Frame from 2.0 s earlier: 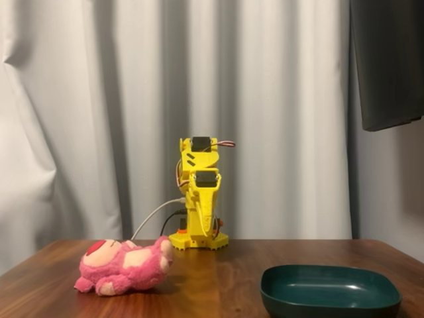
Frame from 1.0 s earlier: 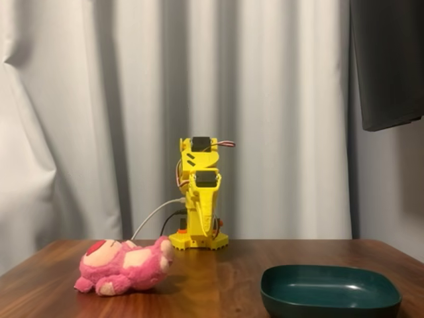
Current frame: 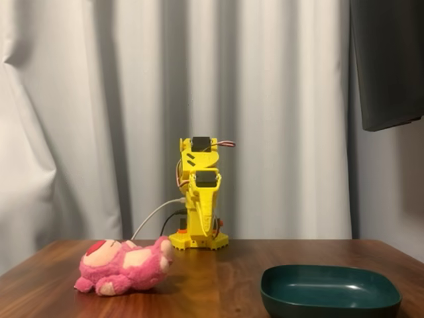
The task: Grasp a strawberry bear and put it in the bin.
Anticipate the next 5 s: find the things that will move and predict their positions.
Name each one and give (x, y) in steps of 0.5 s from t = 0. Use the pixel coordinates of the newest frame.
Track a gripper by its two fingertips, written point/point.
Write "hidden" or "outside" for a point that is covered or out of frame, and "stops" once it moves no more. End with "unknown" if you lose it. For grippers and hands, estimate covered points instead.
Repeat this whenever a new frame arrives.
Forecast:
yellow robot gripper: (207, 236)/(206, 234) (207, 236)/(206, 234) (207, 235)/(206, 233) (192, 197)/(193, 195) (169, 181)/(179, 193) (136, 204)/(160, 213) (138, 229)/(162, 236) (127, 244)/(155, 244) (115, 259)/(149, 253) (108, 271)/(143, 260) (120, 270)/(141, 260)

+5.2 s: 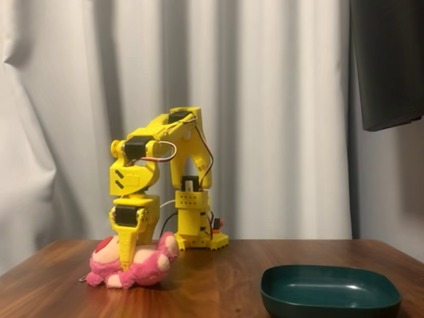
pink plush strawberry bear: (131, 263) (153, 248) (229, 193) (292, 167) (335, 170) (326, 184) (312, 199) (323, 204) (331, 250) (344, 277) (350, 280)
yellow robot gripper: (125, 270)/(140, 260) (149, 254)/(159, 246) (232, 194)/(227, 191) (299, 162)/(285, 165) (344, 161)/(326, 169) (335, 175)/(317, 181) (320, 191)/(304, 195) (331, 196)/(314, 200) (351, 179)/(324, 212) (326, 198)/(311, 217) (266, 159)/(263, 160)

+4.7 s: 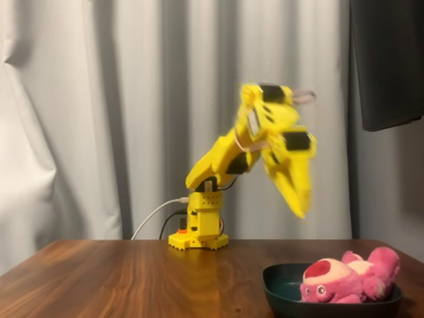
yellow robot gripper: (304, 216)/(301, 217) (240, 121)/(238, 122) (225, 164)/(223, 163) (209, 206)/(208, 204) (205, 222)/(204, 220) (204, 232)/(203, 230) (203, 238)/(203, 235) stops

